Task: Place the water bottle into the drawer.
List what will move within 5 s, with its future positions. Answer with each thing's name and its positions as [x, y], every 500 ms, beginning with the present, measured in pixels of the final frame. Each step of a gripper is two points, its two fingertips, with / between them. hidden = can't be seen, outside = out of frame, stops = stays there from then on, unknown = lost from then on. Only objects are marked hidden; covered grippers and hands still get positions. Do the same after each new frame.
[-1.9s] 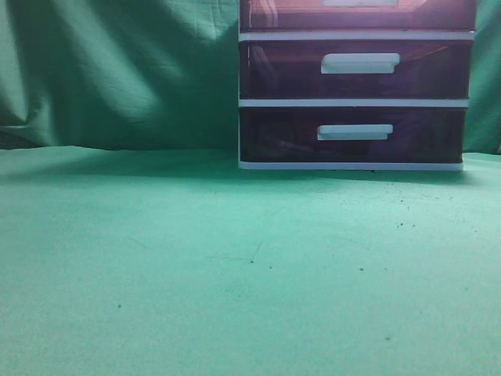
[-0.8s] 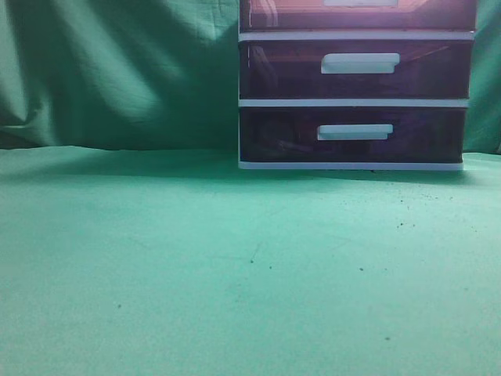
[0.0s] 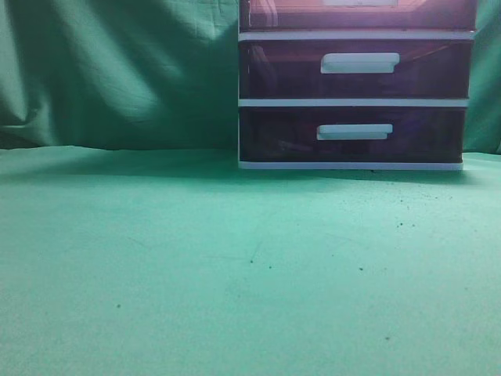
black gripper: outside outside outside outside outside outside outside outside outside [383, 11]/[419, 23] [376, 3]/[407, 28]

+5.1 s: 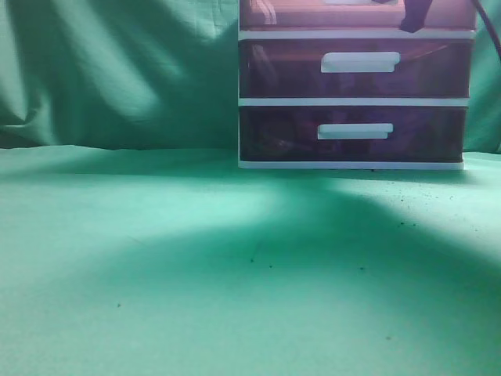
translucent purple drawer: [358, 13] [368, 9] [372, 10] [373, 10] [373, 10] [373, 11] [373, 12] [373, 12] [366, 10] [363, 11] [359, 13]
clear water bottle: hidden hidden hidden hidden hidden [278, 9] [320, 8] [358, 8] [345, 8] [336, 12] [329, 16]
black gripper: [374, 1]/[404, 29] [442, 5]/[456, 9] outside outside outside outside outside outside [458, 6]/[474, 14] [408, 2]/[439, 25] [377, 2]/[415, 31]

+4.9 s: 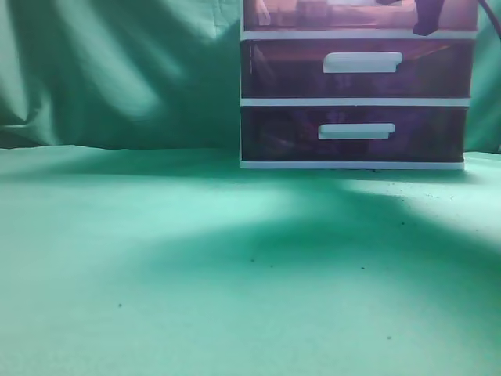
black gripper: [377, 2]/[418, 33] [376, 2]/[402, 21] outside outside outside outside outside outside outside outside outside

